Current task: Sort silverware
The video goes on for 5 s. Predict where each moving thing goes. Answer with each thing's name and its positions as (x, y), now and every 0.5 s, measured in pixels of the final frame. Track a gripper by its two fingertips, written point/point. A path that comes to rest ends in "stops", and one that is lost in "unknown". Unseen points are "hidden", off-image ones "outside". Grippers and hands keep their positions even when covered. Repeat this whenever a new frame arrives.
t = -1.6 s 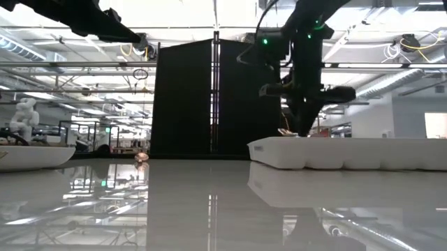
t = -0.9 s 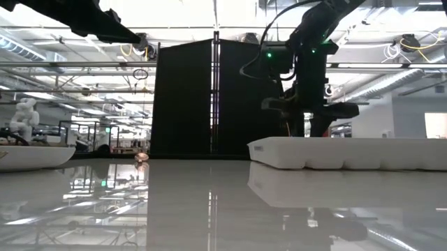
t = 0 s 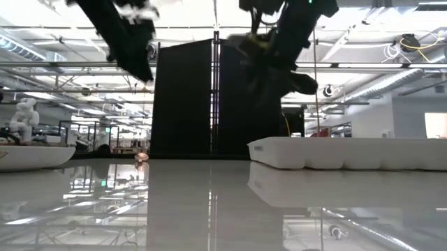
copper spoon: (141, 158) (141, 158) (141, 158) (141, 158) (142, 158) (150, 158) (177, 147) (220, 122) (257, 100) hidden hidden
robot's left gripper: (147, 79)/(152, 78) (136, 141)/(143, 141) (132, 156)/(143, 155) (135, 160)/(147, 159) (135, 164)/(141, 164) (144, 162)/(144, 162) (163, 152)/(163, 152) (225, 112)/(225, 112) (270, 101)/(270, 101) (299, 127)/(299, 127) (299, 137)/(300, 134)
robot's right gripper: (245, 110)/(256, 115) (231, 85)/(241, 92) (231, 82)/(241, 89) (231, 84)/(240, 90) (231, 84)/(240, 90) (236, 86)/(245, 93) (253, 92)/(262, 97) (315, 80)/(324, 82) (318, 76)/(327, 79) stops

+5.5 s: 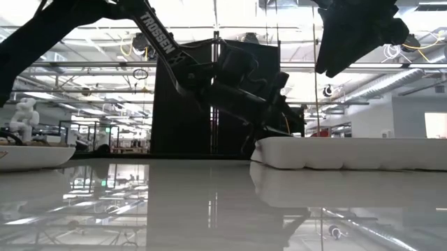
copper spoon: hidden hidden hidden hidden hidden hidden hidden hidden hidden (93, 42) (107, 42)
robot's left gripper: (297, 138)/(304, 124) (262, 105)/(269, 93) (107, 41)/(96, 23) outside outside outside outside outside outside (125, 46)/(125, 46) (132, 38)/(132, 38)
robot's right gripper: (318, 73)/(327, 77) (328, 66)/(337, 71) (326, 60)/(335, 67) (321, 56)/(330, 64) (305, 46)/(315, 57) (305, 46)/(315, 57) (304, 45)/(314, 56) (297, 46)/(307, 56) (274, 46)/(284, 56) outside/(200, 1) outside/(196, 13)

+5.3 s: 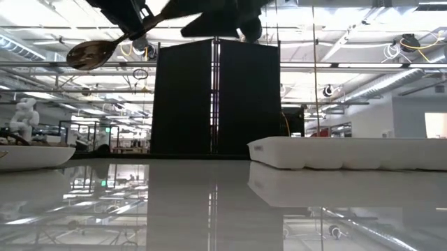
copper spoon: (115, 43) (116, 46) (117, 49) (164, 76) (215, 96) (273, 94) (276, 108) (288, 117) (299, 125) (306, 130) hidden
robot's left gripper: (139, 31)/(139, 31) (139, 34)/(139, 34) (141, 41)/(141, 41) (147, 43)/(145, 41) (159, 30)/(154, 28) outside outside outside outside stops
robot's right gripper: (163, 16)/(181, 33) (163, 17)/(178, 31) (168, 21)/(174, 27) (171, 26)/(171, 26) (232, 71)/(232, 71) (299, 81)/(299, 81) (293, 98)/(293, 98) (322, 122)/(322, 122) (309, 94)/(309, 94) (316, 120)/(316, 120) (296, 115)/(300, 116)

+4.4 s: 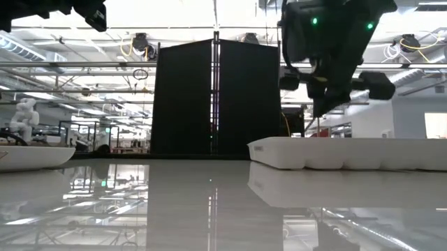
robot's left gripper: outside outside outside outside (23, 5)/outside outside outside outside outside outside outside
robot's right gripper: (317, 115)/(317, 115) (301, 118)/(305, 119) (291, 119)/(297, 120) (286, 115)/(303, 115) (212, 49)/(226, 62) (209, 32)/(224, 48) (210, 33)/(225, 47) (211, 34)/(225, 48) (211, 34)/(226, 48) (211, 37)/(225, 50) (209, 40)/(224, 52)

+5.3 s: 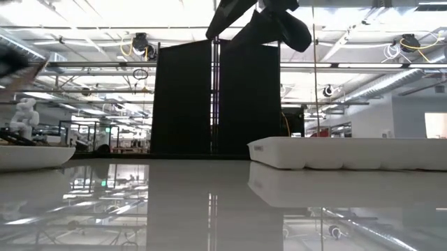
long-handled copper spoon: (21, 81) (73, 11) (88, 5) (102, 3) (115, 6) (161, 11) (237, 44) (284, 120) (293, 131) hidden hidden
robot's right gripper: (208, 38)/(223, 52) outside/(186, 9) outside outside outside outside (235, 42)/(235, 42) (272, 119)/(272, 119) (288, 134)/(288, 134) (289, 134)/(294, 135) (286, 131)/(295, 133)

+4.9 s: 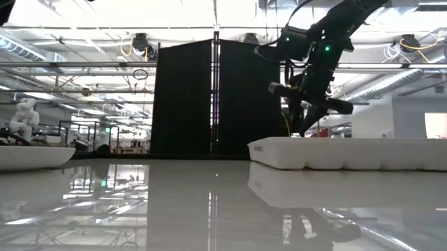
robot's left gripper: outside outside outside outside outside outside outside (104, 27)/(93, 14) (106, 34)/(101, 21) (113, 32)/(106, 17) (121, 63)/(114, 51)
robot's right gripper: (289, 133)/(298, 135) (289, 143)/(289, 143) (293, 154)/(293, 154) (290, 149)/(290, 149) (293, 144)/(293, 144) (272, 109)/(272, 109) (250, 9)/(250, 9) (279, 27)/(279, 27) (305, 52)/(305, 52) (314, 76)/(314, 76) (317, 85)/(317, 85)

